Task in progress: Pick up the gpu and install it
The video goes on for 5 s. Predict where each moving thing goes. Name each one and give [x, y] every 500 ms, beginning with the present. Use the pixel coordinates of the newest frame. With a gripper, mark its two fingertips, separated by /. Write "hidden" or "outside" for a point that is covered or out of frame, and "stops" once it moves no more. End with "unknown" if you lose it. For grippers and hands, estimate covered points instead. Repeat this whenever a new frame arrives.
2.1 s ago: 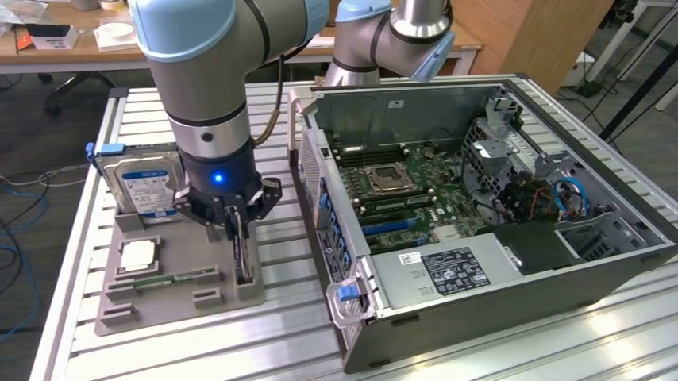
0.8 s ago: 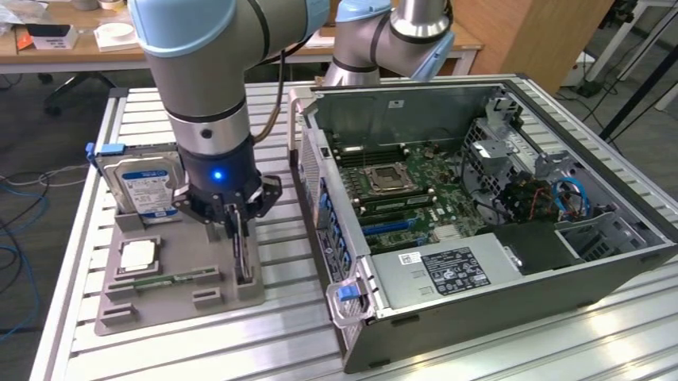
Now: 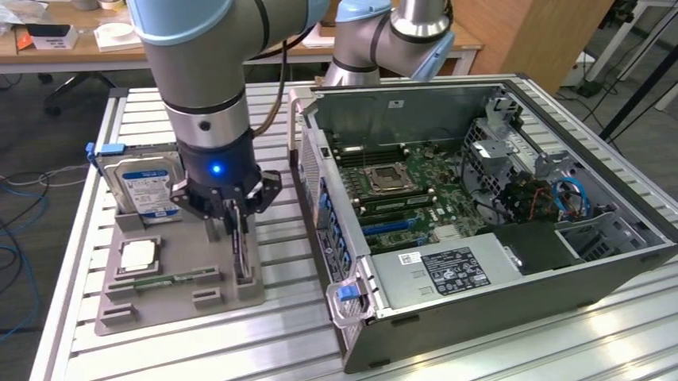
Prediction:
graphics card: [238, 233] [238, 230] [237, 227] [236, 224] [236, 221] [236, 218] [235, 215] [235, 213] [235, 210] [234, 207] [234, 205]
gripper: [244, 230]/[232, 231] [243, 227]/[231, 229] [243, 224]/[231, 226] [243, 222]/[230, 223] [242, 219]/[230, 221] [242, 217]/[229, 219] [242, 215]/[229, 216] [241, 212]/[228, 214] [241, 210]/[228, 211] stops

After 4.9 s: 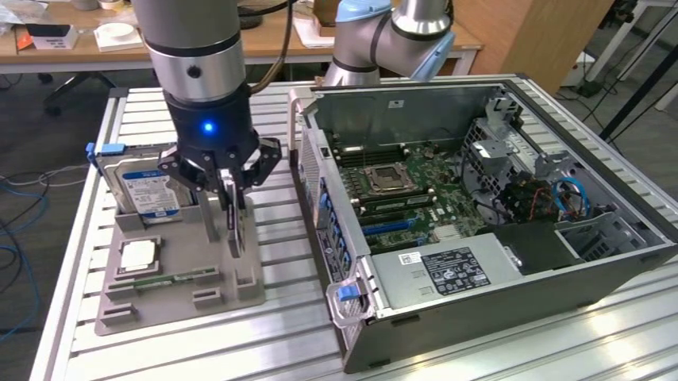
graphics card: [234, 205] [234, 202] [233, 198] [232, 196] [232, 193] [232, 190] [231, 186] [230, 183] [230, 180] [230, 176] [229, 173]
gripper: [240, 206]/[227, 207] [240, 203]/[227, 205] [240, 200]/[226, 202] [239, 198]/[226, 199] [239, 195]/[225, 196] [238, 192]/[225, 193] [238, 189]/[224, 190] [238, 187]/[224, 188] [237, 184]/[223, 185] [237, 180]/[223, 181] [236, 176]/[222, 177]

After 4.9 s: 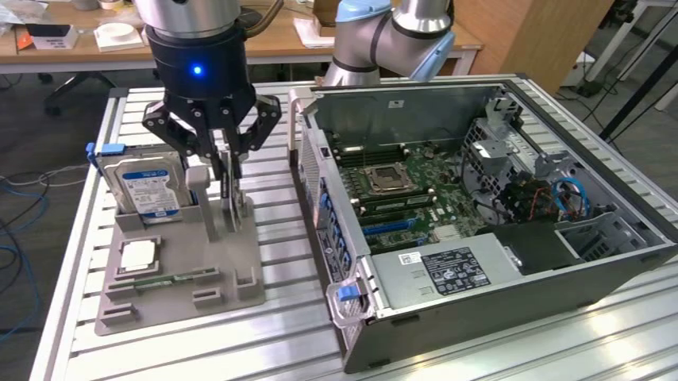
graphics card: [229, 173] [229, 173] [229, 171] [228, 168] [227, 165] [227, 162] [226, 158] [225, 154] [225, 149] [224, 144] [223, 138]
gripper: [236, 176]/[222, 177] [236, 176]/[222, 177] [236, 175]/[222, 176] [236, 173]/[221, 174] [235, 170]/[221, 171] [235, 167]/[220, 168] [234, 164]/[220, 165] [234, 160]/[219, 161] [233, 156]/[218, 157] [233, 150]/[217, 151] [232, 144]/[216, 145]

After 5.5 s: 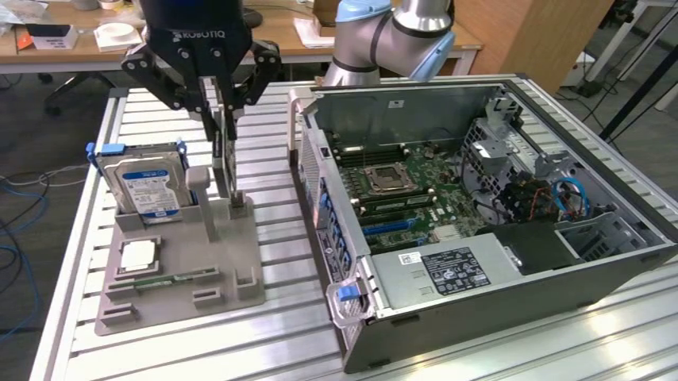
graphics card: [222, 132] [224, 131] [226, 129] [228, 128] [232, 127] [239, 127] [248, 126] [257, 126] [266, 125] [278, 124] [290, 123]
gripper: [231, 138]/[215, 139] [230, 134]/[214, 135] [230, 134]/[214, 135] [235, 134]/[219, 135] [241, 133]/[225, 134] [248, 132]/[232, 133] [256, 132]/[241, 133] [264, 131]/[249, 132] [273, 130]/[258, 131] [284, 129]/[269, 130] [295, 128]/[281, 128]

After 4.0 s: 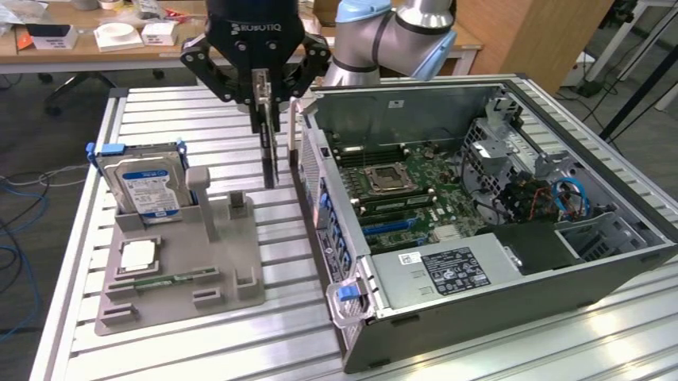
graphics card: [266, 125] [278, 124] [290, 123] [303, 122] [317, 120] [331, 120] [344, 119] [356, 118] [368, 117] [381, 116] [394, 116]
gripper: [273, 130]/[258, 131] [284, 129]/[269, 130] [295, 128]/[281, 128] [308, 126]/[294, 127] [320, 125]/[306, 126] [333, 124]/[319, 124] [345, 122]/[332, 123] [358, 121]/[345, 122] [371, 119]/[358, 120] [383, 118]/[370, 119] [395, 117]/[382, 118]

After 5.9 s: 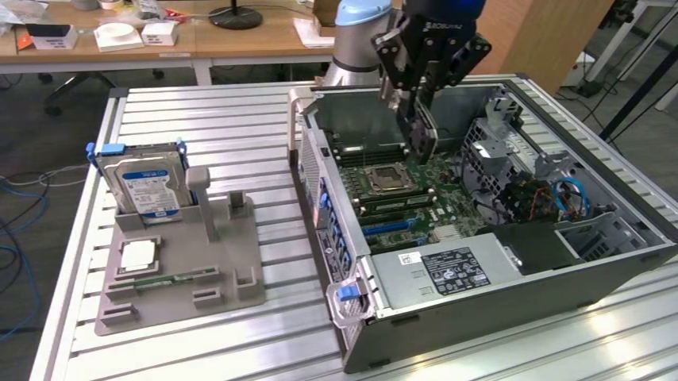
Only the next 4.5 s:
graphics card: [415, 114] [425, 113] [435, 113] [441, 112] stops
gripper: [416, 114]/[404, 115] [427, 113]/[415, 114] [439, 112]/[427, 113] [445, 111]/[433, 112] stops

